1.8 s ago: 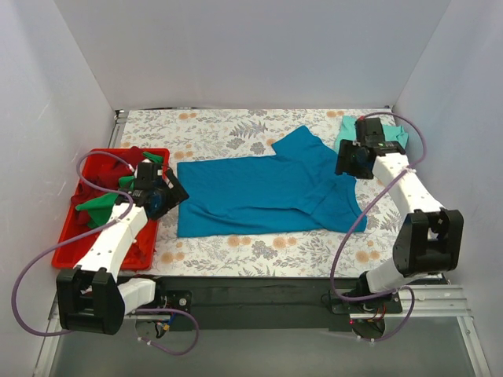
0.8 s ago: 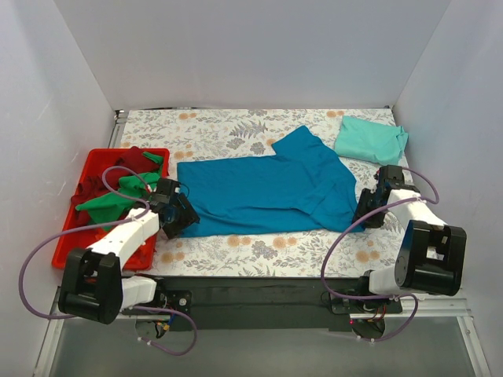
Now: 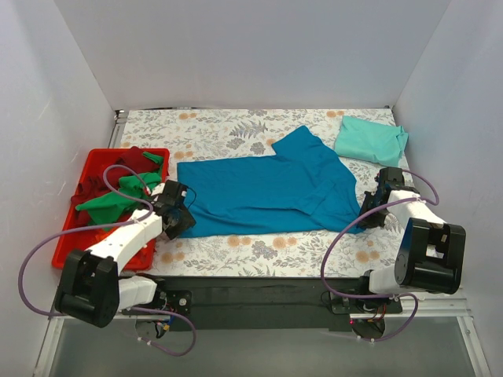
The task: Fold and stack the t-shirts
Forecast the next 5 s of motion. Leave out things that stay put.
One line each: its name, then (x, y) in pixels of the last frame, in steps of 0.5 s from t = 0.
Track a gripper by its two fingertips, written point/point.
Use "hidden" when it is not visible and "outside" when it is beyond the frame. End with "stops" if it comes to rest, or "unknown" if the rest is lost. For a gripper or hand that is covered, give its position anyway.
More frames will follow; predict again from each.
blue t-shirt: (275, 194) (275, 194) (277, 194) (283, 196) stops
robot's left gripper: (180, 233)/(190, 226) (177, 239)/(185, 233) (181, 234)/(183, 233) (186, 235)/(188, 234) (181, 237)/(200, 222) (197, 230)/(217, 218) (206, 235)/(226, 224) (203, 241)/(223, 231) (202, 243)/(222, 232) stops
robot's right gripper: (359, 226)/(359, 226) (360, 226)/(360, 226) (367, 222)/(367, 222) (378, 218)/(378, 218) (379, 205)/(392, 211) (329, 206)/(338, 207) (324, 213)/(332, 214) (322, 217)/(329, 219) (323, 216)/(324, 216) (320, 204)/(320, 204) (307, 193)/(307, 193)

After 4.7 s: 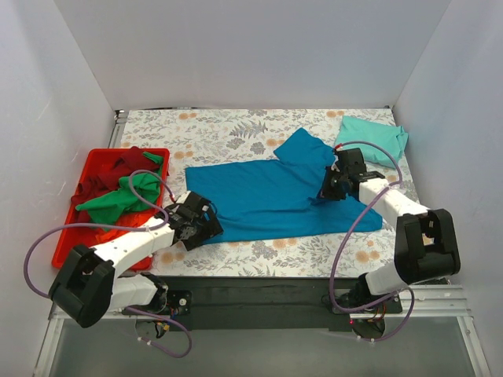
robot's left gripper: (201, 244)/(221, 233) (200, 245)/(220, 234) (194, 248)/(214, 237) (186, 230)/(203, 221) (187, 210)/(205, 202) (190, 207)/(203, 202) (195, 206)/(197, 205) (190, 208)/(192, 207) (188, 209)/(190, 208) (190, 206)/(191, 206) (192, 205)/(193, 205)
robot's right gripper: (318, 196)/(318, 196) (304, 192)/(304, 192) (298, 182)/(306, 183) (319, 197)/(328, 198) (328, 213)/(336, 215) (330, 220)/(338, 222) (332, 223)/(340, 225) (334, 224)/(342, 226) (336, 219)/(343, 221) (342, 186)/(350, 188) (340, 192)/(347, 194)

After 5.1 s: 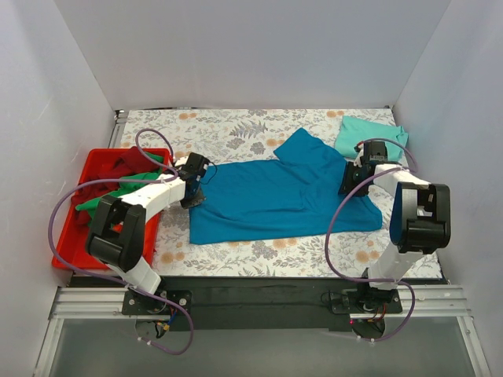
blue t-shirt: (285, 198) (285, 198) (285, 198) (287, 197) (287, 197) (287, 199) (286, 208) (285, 213) (285, 214) (285, 214) (287, 221)
robot's left gripper: (192, 205)/(193, 205) (191, 208)/(193, 207) (190, 209)/(192, 209) (186, 211)/(194, 208) (197, 203)/(217, 198) (218, 217)/(238, 211) (211, 228)/(230, 221) (208, 228)/(228, 221) (214, 221)/(235, 214) (211, 228)/(232, 222) (212, 234)/(232, 228)
robot's right gripper: (340, 192)/(347, 194) (343, 191)/(343, 191) (347, 190)/(347, 190) (350, 191)/(350, 191) (342, 179)/(350, 180) (315, 212)/(321, 213) (315, 227)/(321, 229) (321, 231)/(328, 233) (326, 220)/(332, 221) (329, 231)/(335, 233) (332, 244)/(339, 247)

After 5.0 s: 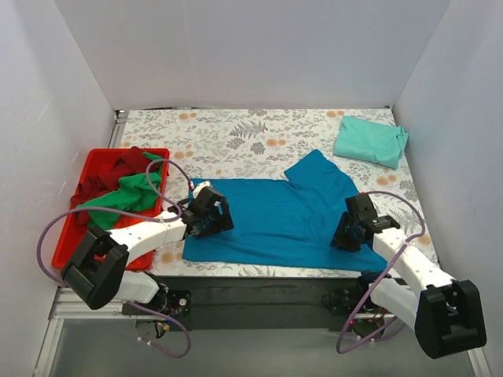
robot's left gripper: (212, 232)/(232, 226) (208, 236)/(230, 229) (185, 194)/(203, 187) (180, 187)/(193, 183) (183, 190)/(193, 187) (188, 187)/(190, 187) (188, 187)/(190, 187) (190, 187)/(192, 186) stops
robot's right gripper: (332, 243)/(339, 246) (333, 246)/(339, 249) (329, 227)/(336, 230) (330, 227)/(337, 228) (329, 229)/(337, 231) (325, 187)/(332, 189) (315, 151)/(321, 151) (319, 151)/(325, 151) (317, 153)/(323, 153) (315, 151)/(320, 151) (318, 152)/(318, 152)

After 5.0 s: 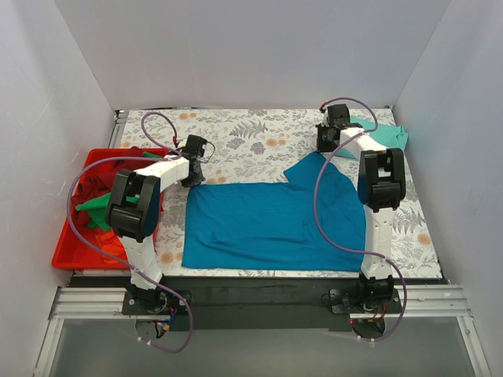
blue t-shirt: (287, 223) (288, 221) (295, 205) (293, 210) (295, 214) (298, 219) stops
robot's left gripper: (192, 186)/(194, 185) (193, 183)/(195, 182) (194, 176)/(196, 175) (193, 180)/(195, 179) (194, 195)/(197, 195) (190, 203)/(193, 203) (190, 205)/(192, 205) (177, 214)/(198, 207) (198, 200)/(219, 196) (204, 207)/(223, 205) (203, 208)/(223, 206)
robot's right gripper: (318, 152)/(318, 152) (325, 141)/(325, 141) (340, 120)/(340, 120) (345, 155)/(345, 155) (358, 175)/(358, 175) (363, 185)/(363, 185) (367, 194)/(367, 194) (370, 206)/(376, 208) (344, 199)/(350, 200) (324, 189)/(330, 190) (319, 194)/(325, 194)

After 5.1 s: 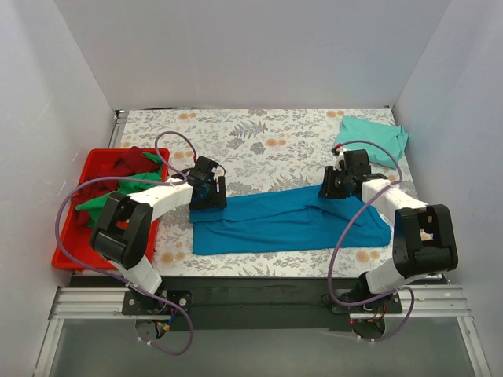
blue t-shirt: (299, 220) (299, 220) (299, 220) (299, 220) (297, 221) (296, 221) (296, 221) (296, 221) (293, 215) (282, 210) (274, 208)
robot's left gripper: (203, 208)/(223, 206) (203, 207)/(223, 206) (203, 207)/(223, 205) (203, 207)/(222, 205) (203, 207)/(222, 205) (203, 207)/(222, 205) (201, 206)/(220, 205) (202, 199)/(222, 196) (202, 215)/(220, 208) (194, 232)/(212, 221) (191, 225)/(208, 214)
robot's right gripper: (319, 194)/(325, 194) (318, 191)/(323, 191) (319, 194)/(319, 194) (322, 197)/(322, 197) (320, 211)/(320, 211) (316, 217)/(319, 217) (322, 206)/(327, 206) (332, 212)/(338, 213) (333, 206)/(337, 207) (321, 187)/(325, 187) (313, 184)/(316, 184)

